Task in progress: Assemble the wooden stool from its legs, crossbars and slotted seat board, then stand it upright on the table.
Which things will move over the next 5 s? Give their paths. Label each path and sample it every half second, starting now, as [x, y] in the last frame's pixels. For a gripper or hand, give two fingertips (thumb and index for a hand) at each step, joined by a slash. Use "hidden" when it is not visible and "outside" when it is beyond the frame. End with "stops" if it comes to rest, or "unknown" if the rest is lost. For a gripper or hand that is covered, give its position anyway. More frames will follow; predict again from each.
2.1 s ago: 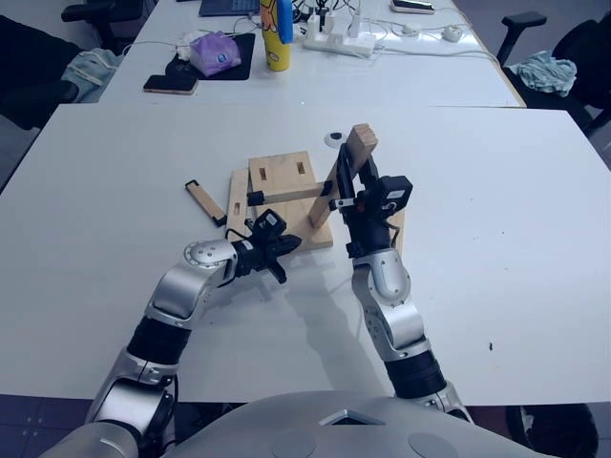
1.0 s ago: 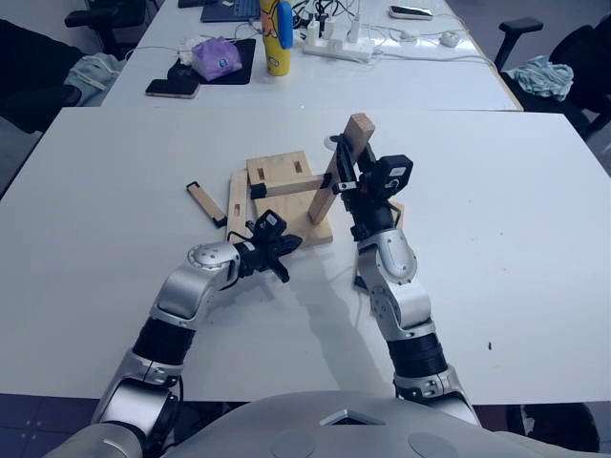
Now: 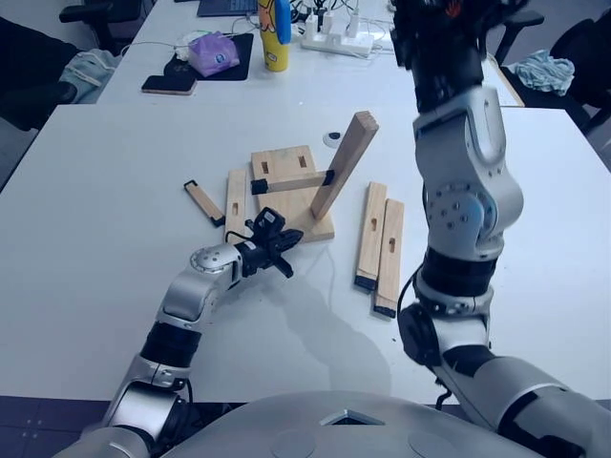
wooden stool leg with black tip: [370, 236] [370, 236] [370, 236] [370, 236] [370, 236] [370, 235] [366, 234] [362, 233] [414, 153] [455, 55] [417, 150]
wooden stool leg with black tip: [390, 258] [390, 258] [390, 258] [390, 258] [390, 258] [391, 256] [397, 257] [408, 260] [415, 260] stops
left gripper: [304, 233]/[300, 236] [303, 227]/[300, 230] [296, 226]/[293, 229] [291, 239]/[288, 241] [290, 241]/[287, 243] [288, 241]/[285, 243] [289, 241]/[286, 243] [292, 241]/[289, 244] [295, 239]/[292, 239] [315, 232]/[301, 223] [327, 228]/[313, 209]
right gripper: outside outside [417, 152]/[421, 156] [381, 206]/[385, 210] [362, 232]/[367, 236] [361, 236]/[365, 240] [355, 240]/[360, 243] [353, 247]/[359, 249] [399, 173]/[406, 177] [436, 77]/[442, 88] [425, 194]/[413, 189]

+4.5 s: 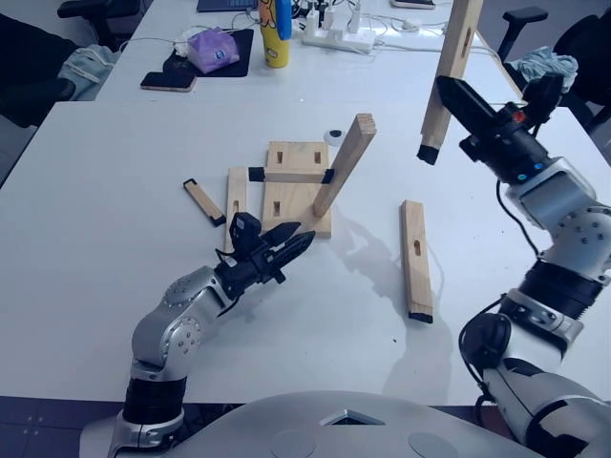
wooden stool leg with black tip: [455, 55] [417, 150] [380, 230] [366, 265] [366, 273] [366, 278] [344, 269] [280, 239] [264, 241] [272, 247] [277, 241]
left gripper: [315, 232]/[301, 223] [327, 228]/[313, 209] [336, 215]/[327, 193] [357, 236]/[346, 208] [355, 258]/[348, 238] [341, 255]/[329, 239] [316, 252]/[305, 239] [271, 233]/[258, 220] [255, 236]/[243, 223] [262, 242]/[250, 229] [268, 237]/[255, 225]
right gripper: [436, 77]/[442, 88] [425, 194]/[413, 189] [409, 281]/[385, 265] [397, 305]/[385, 277] [397, 311]/[384, 281] [399, 310]/[385, 281] [414, 252]/[397, 238] [329, 239]/[360, 217] [314, 219]/[350, 198] [315, 203]/[342, 195] [324, 193]/[344, 190]

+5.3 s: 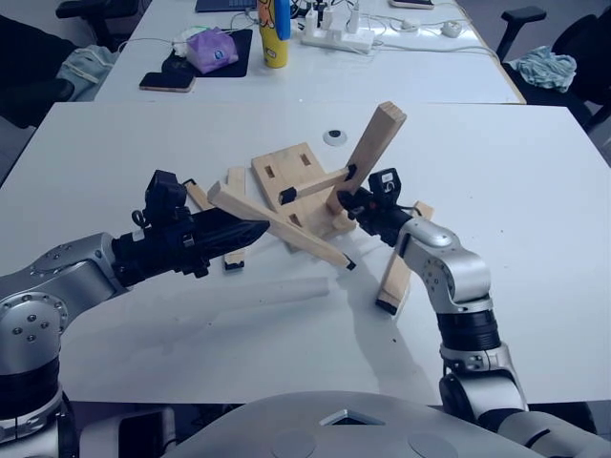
wooden crossbar with black ends: [318, 184] [322, 185] [320, 185] [322, 185] [318, 183] [314, 181] [314, 179] [313, 177] stops
wooden stool leg with black tip: [279, 225] [278, 232] [262, 230] [246, 211] [243, 203] [241, 195] [240, 185] [240, 175] [243, 173] [243, 173] [257, 164]
left gripper: [270, 223]/[258, 213] [271, 230]/[257, 219] [255, 229]/[241, 218] [242, 212]/[227, 200] [242, 206]/[227, 193] [242, 200]/[227, 186] [239, 191]/[224, 176] [237, 182]/[221, 165] [240, 178]/[223, 159] [240, 178]/[225, 159] [256, 170]/[243, 146]
right gripper: [337, 193]/[355, 186] [341, 208]/[360, 199] [337, 242]/[356, 230] [325, 220]/[334, 215] [323, 220]/[330, 216] [322, 219]/[326, 218] [320, 220]/[324, 218] [318, 220]/[322, 219] [317, 220]/[321, 219] [314, 222]/[317, 220] [312, 221]/[316, 219]

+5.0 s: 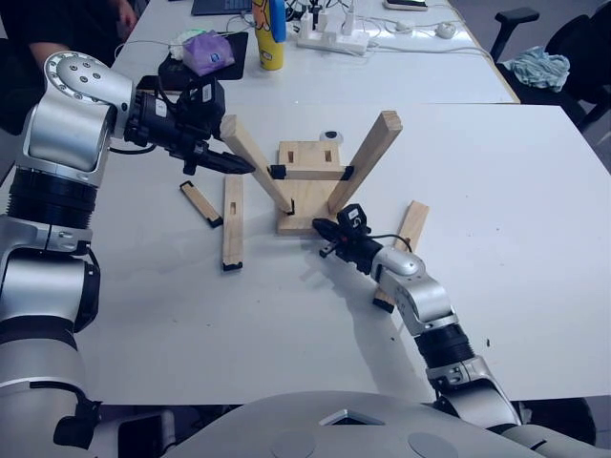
slotted wooden seat board: [309, 188] [315, 187] [321, 185] [338, 192] [342, 196] [350, 196] [341, 200] [327, 205] [321, 196] stops
wooden stool leg: [365, 161] [371, 162] [377, 162] [402, 164] [409, 171] [421, 169] [415, 166] [405, 164] [390, 149] stops
wooden crossbar with black ends: [311, 173] [318, 173] [324, 173] [346, 174] [352, 180] [365, 180] [365, 184] [360, 189] [347, 178] stops
wooden stool leg with black tip: [257, 164] [264, 165] [271, 167] [294, 161] [299, 168] [314, 171] [317, 183] [316, 198] [303, 190] [305, 185] [306, 185]
left gripper: [256, 170]/[243, 146] [262, 171]/[251, 146] [268, 172]/[258, 147] [295, 164]/[284, 140] [301, 172]/[291, 148] [318, 174]/[308, 149] [324, 188]/[310, 164] [327, 205]/[307, 183] [314, 198]/[291, 178] [317, 192]/[295, 171] [318, 192]/[296, 171]
right gripper: [312, 221]/[316, 219] [310, 222]/[314, 220] [308, 222]/[312, 220] [298, 233]/[302, 231] [336, 220]/[339, 219] [347, 220]/[351, 218] [345, 224]/[349, 222] [343, 230]/[346, 228] [344, 213]/[347, 210] [327, 156]/[330, 154] [333, 129]/[337, 126]
hand on the right: [135, 18]/[131, 30] outside outside outside outside [153, 2]/[161, 2] [150, 4]/[159, 5] [146, 7]/[157, 9] [128, 5]/[139, 3] [129, 5]/[139, 2] [118, 3]/[130, 6]

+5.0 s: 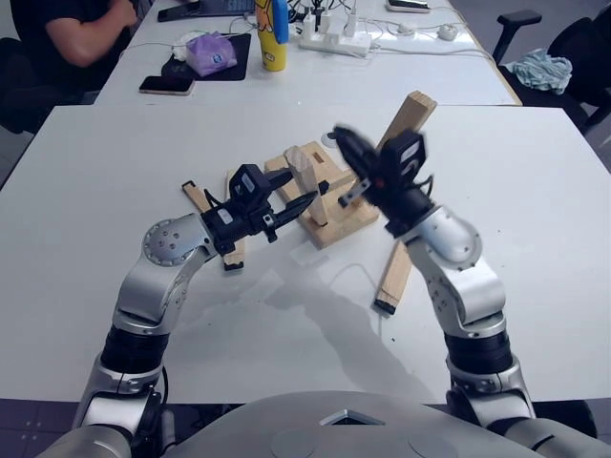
wooden stool leg: [393, 147] [390, 147] [389, 147] [389, 147] [386, 147] [382, 147] [381, 146] [384, 148] [384, 151] stops
wooden crossbar with black ends: [348, 176] [347, 175] [344, 174] [342, 174] [337, 171] [331, 166] [331, 165] [334, 167] stops
wooden stool leg with black tip: [306, 185] [305, 184] [300, 183] [296, 181] [289, 175] [281, 165] [282, 162] [285, 165] [288, 169] stops
left gripper: [318, 192]/[296, 171] [317, 191]/[295, 171] [312, 190]/[291, 169] [307, 189]/[287, 167] [297, 182]/[280, 160] [288, 167]/[269, 143] [268, 113]/[241, 89] [252, 47]/[223, 28] [289, 48]/[270, 38] [325, 50]/[316, 49] outside
right gripper: [333, 129]/[337, 126] [327, 171]/[330, 169] [335, 192]/[338, 190] [342, 213]/[345, 211] [336, 221]/[339, 219] [320, 214]/[324, 212] stops
hand on the right: [118, 3]/[130, 6] outside outside outside outside outside outside outside outside [209, 5]/[218, 2] [204, 6]/[214, 4]

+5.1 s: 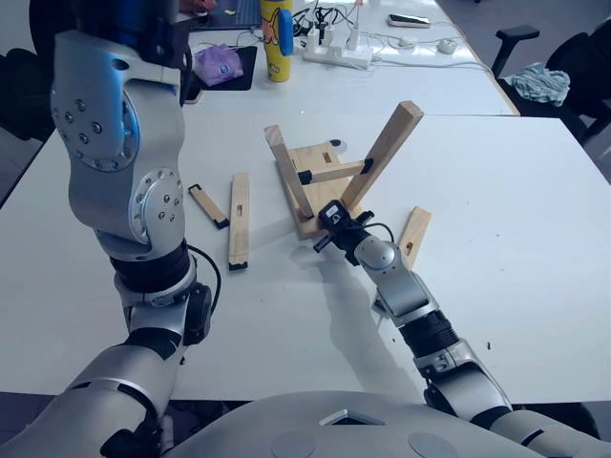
slotted wooden seat board: [321, 190] [324, 190] [322, 184] [323, 183] [319, 183] [319, 180] [322, 177] [320, 177] [318, 177] [317, 182] [315, 187]
wooden stool leg: [382, 154] [385, 155] [386, 148] [387, 147] [384, 147] [388, 141] [394, 134] [390, 136] [386, 137] [381, 148] [377, 158]
wooden crossbar with black ends: [335, 172] [339, 173] [335, 168] [337, 167] [334, 166] [340, 163] [351, 158] [345, 158] [339, 158] [331, 166] [324, 173]
wooden stool leg with black tip: [289, 172] [294, 173] [287, 169] [288, 167] [284, 165] [293, 164] [307, 163] [299, 161] [292, 160] [282, 164] [272, 168]
left gripper: outside [316, 63]/[310, 63] [274, 32]/[268, 32] [204, 155]/[200, 156] [241, 161]/[237, 161] [268, 174]/[265, 174] [277, 193]/[273, 193] [288, 203]/[284, 201] [299, 212]/[295, 210] [278, 204]/[275, 203] [258, 197]/[254, 196]
right gripper: [320, 214]/[324, 212] [322, 214]/[326, 212] [344, 183]/[347, 181] [389, 198]/[391, 196] [365, 202]/[368, 201] [356, 203]/[359, 201] [367, 198]/[371, 196] [366, 197]/[370, 195] [366, 197]/[369, 195] [383, 192]/[387, 191] [400, 188]/[404, 187]

